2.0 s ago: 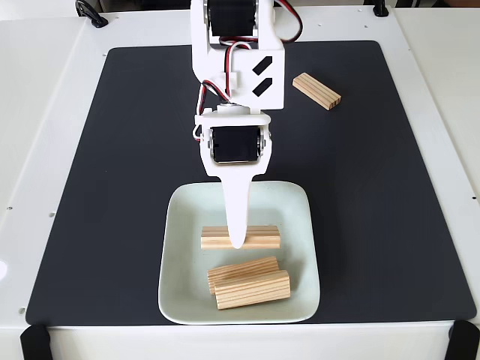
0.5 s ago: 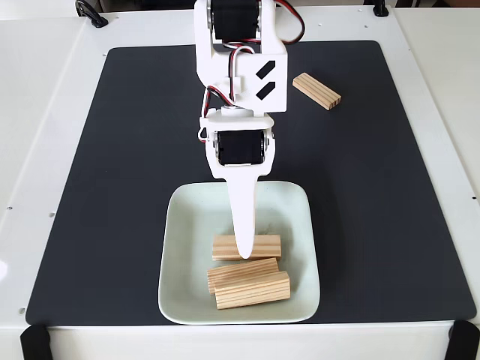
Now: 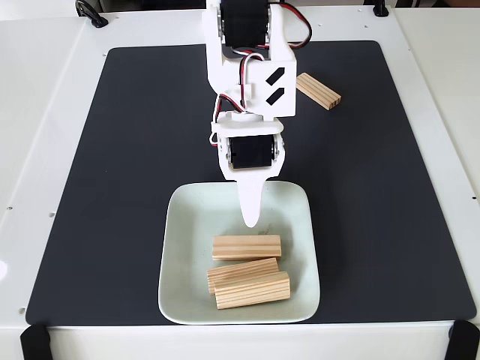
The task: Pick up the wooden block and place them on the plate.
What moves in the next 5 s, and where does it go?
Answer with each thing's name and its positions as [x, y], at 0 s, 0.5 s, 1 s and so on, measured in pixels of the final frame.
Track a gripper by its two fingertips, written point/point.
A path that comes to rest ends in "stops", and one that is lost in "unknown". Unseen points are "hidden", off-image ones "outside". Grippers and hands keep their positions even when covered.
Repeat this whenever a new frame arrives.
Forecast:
gripper: [250, 225]/[250, 225] [273, 147]/[273, 147] [301, 87]/[301, 87] [291, 86]/[291, 86] [299, 79]/[299, 79] [293, 68]/[338, 53] [296, 83]/[341, 68] [292, 88]/[336, 73] [297, 97]/[342, 83] [305, 101]/[350, 87] [309, 100]/[353, 85]

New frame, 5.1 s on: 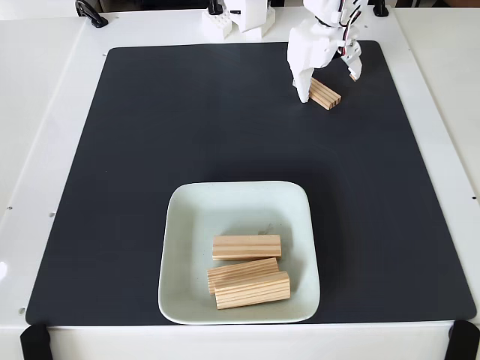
wooden block: [317, 91] [323, 86] [330, 82] [336, 78] hidden hidden [214, 98] [224, 171] [233, 188] [238, 197] [235, 202]
gripper: [312, 99]/[355, 84] [314, 99]/[352, 86] [315, 99]/[325, 95] [341, 78]/[353, 75] outside outside [205, 107]/[204, 112] [215, 173]/[215, 182] [223, 186]/[223, 195] [228, 198]/[228, 206] [229, 204]/[229, 213]

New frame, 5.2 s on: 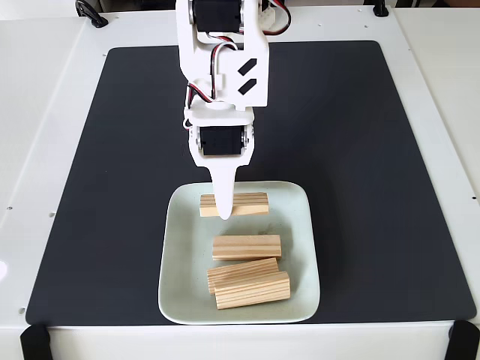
wooden block: [234, 204] [240, 227] stops
gripper: [226, 204]/[226, 213] [230, 203]/[230, 244] [230, 203]/[230, 204] [237, 177]/[237, 177] [260, 106]/[260, 106] outside [226, 15]/[226, 15] [234, 83]/[234, 83] [235, 80]/[235, 80] [235, 79]/[235, 79] [230, 79]/[230, 79]

